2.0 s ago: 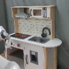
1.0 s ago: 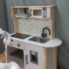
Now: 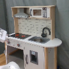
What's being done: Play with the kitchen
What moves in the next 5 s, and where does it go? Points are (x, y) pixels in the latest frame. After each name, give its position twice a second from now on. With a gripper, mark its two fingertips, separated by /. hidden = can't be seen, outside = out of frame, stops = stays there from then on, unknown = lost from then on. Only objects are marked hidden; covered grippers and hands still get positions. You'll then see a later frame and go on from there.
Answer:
gripper: (9, 37)/(9, 40) (5, 34)/(5, 38) (1, 34)/(1, 38) outside outside outside outside outside outside outside outside

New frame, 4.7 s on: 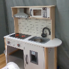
gripper: outside outside outside outside outside outside outside outside/(0, 59) (1, 53)/(2, 59) (3, 54)/(4, 60) (6, 55)/(7, 61)

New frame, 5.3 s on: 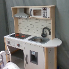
white oven door with window: (9, 60) (11, 59) (13, 59) (14, 59) (15, 58) stops
gripper: (9, 54)/(10, 60) (12, 54)/(13, 60) (14, 52)/(15, 59) (17, 51)/(18, 57) (14, 50)/(15, 56) (12, 48)/(12, 54) (9, 45)/(11, 51) (7, 43)/(9, 49) (4, 43)/(7, 49) (3, 43)/(6, 49) (2, 43)/(5, 48)

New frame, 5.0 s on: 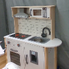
gripper: (2, 43)/(5, 48) (1, 43)/(5, 47) (1, 43)/(4, 47) outside/(4, 47) outside/(3, 46) outside/(3, 45) (1, 44)/(5, 45) (4, 45)/(8, 46) (7, 45)/(11, 46) (10, 44)/(14, 45) (12, 44)/(16, 45)

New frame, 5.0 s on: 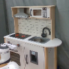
gripper: (12, 44)/(16, 45) (14, 45)/(19, 46) (15, 46)/(20, 47) (16, 45)/(21, 46) (16, 45)/(21, 46) (19, 45)/(19, 45) stops

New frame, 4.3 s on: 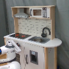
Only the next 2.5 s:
gripper: (19, 45)/(19, 45) (19, 45)/(19, 45) (18, 45)/(18, 45) (15, 42)/(18, 48) (13, 42)/(16, 47) (12, 43)/(16, 48)

